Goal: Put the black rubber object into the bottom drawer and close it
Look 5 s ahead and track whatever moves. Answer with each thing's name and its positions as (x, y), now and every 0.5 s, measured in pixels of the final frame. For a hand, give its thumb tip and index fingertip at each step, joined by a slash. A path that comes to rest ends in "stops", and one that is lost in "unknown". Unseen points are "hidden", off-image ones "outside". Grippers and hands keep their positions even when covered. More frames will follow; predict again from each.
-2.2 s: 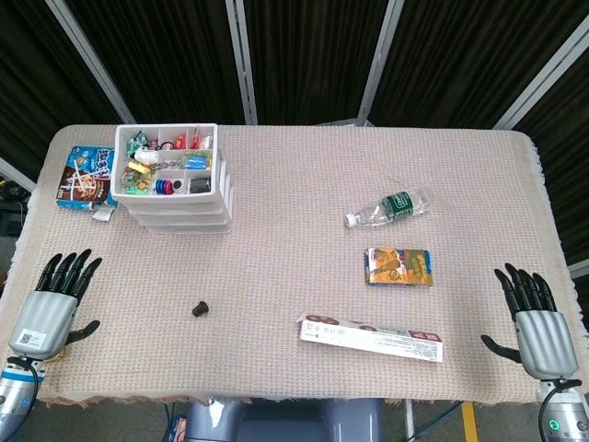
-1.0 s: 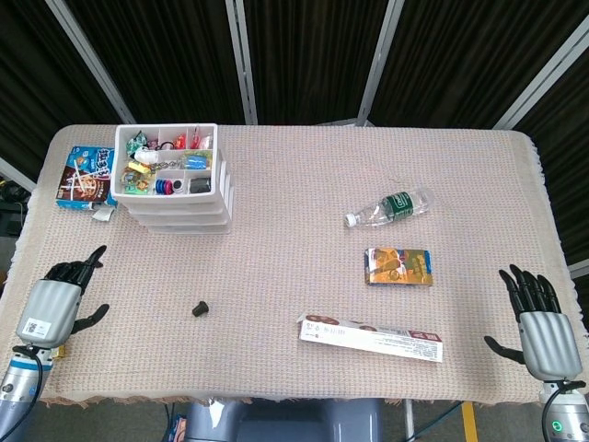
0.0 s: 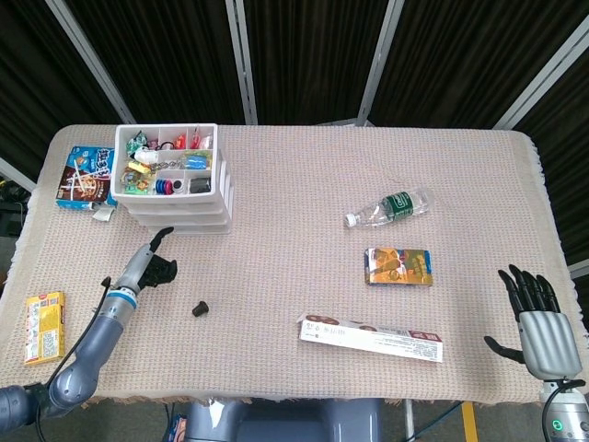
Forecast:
clear plastic drawer: (187, 199) (187, 199) (187, 199) (188, 198) (188, 199) (187, 203) (187, 203) (187, 203) (187, 203) (185, 210) (182, 223)
left robot hand: (175, 262)/(172, 228) (186, 250)/(186, 222) (193, 249)/(190, 221) (201, 248)/(198, 222) (198, 251)/(199, 227) (190, 262)/(193, 235) (168, 258)/(175, 227) (157, 250)/(166, 221) (155, 246)/(163, 221) (152, 244)/(161, 232) (148, 248)/(158, 248)

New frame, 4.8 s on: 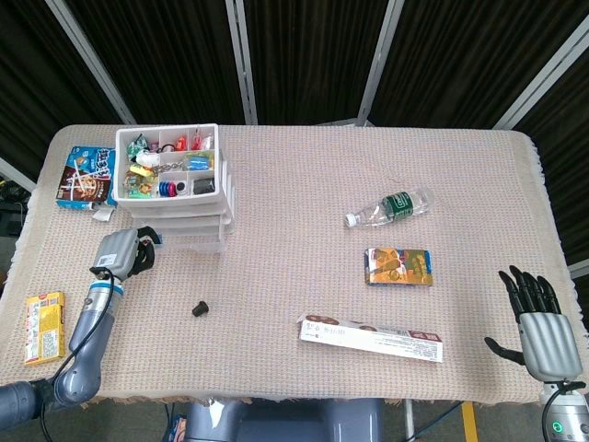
clear plastic drawer: (183, 218) (181, 231) stops
left robot hand: (149, 242)/(159, 242) (146, 256)/(157, 257) (145, 266)/(156, 261) (148, 287)/(148, 239) (161, 308)/(173, 267) (179, 324)/(201, 290) (190, 317)/(214, 289) (195, 313)/(215, 293) (198, 312)/(215, 296) (196, 314)/(213, 298) (196, 308)/(214, 293)

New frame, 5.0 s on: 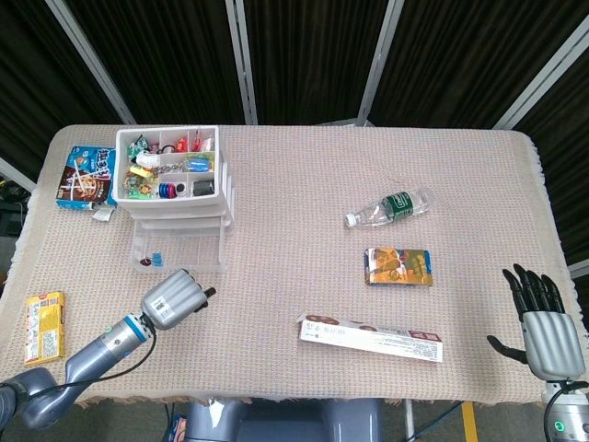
black rubber stopper: (200, 304) (190, 263) (182, 247) (185, 253) (182, 252) (182, 252) (185, 248) (182, 237) (175, 230) (169, 228) (170, 222)
clear plastic drawer: (180, 236) (180, 236) (180, 236) (180, 236) (180, 236) (180, 236) (181, 231) (178, 220) (175, 214) (175, 214) (174, 206)
left robot hand: (196, 308)/(214, 293) (186, 267)/(200, 249) (179, 251)/(192, 231) (182, 258)/(198, 239) (190, 302)/(202, 287) (190, 304)/(192, 281) (186, 292)/(183, 268) (176, 276)/(172, 251) (161, 274)/(156, 247) (150, 271)/(144, 244) (153, 255)/(140, 228)

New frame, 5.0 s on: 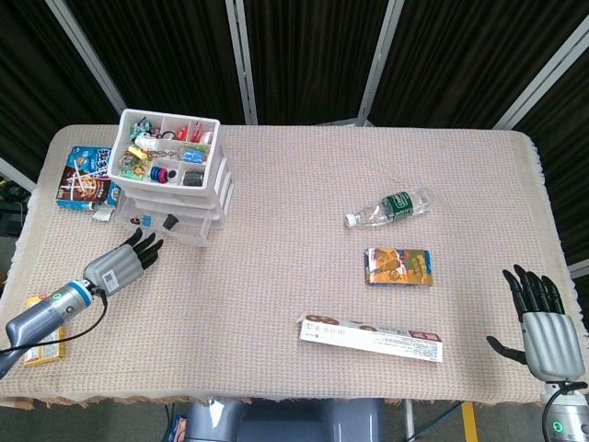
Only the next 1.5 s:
clear plastic drawer: (174, 206) (177, 199) (183, 192) (184, 191)
left robot hand: (153, 255)/(140, 228) (168, 249)/(156, 223) (173, 235)/(159, 207) (174, 232)/(159, 205)

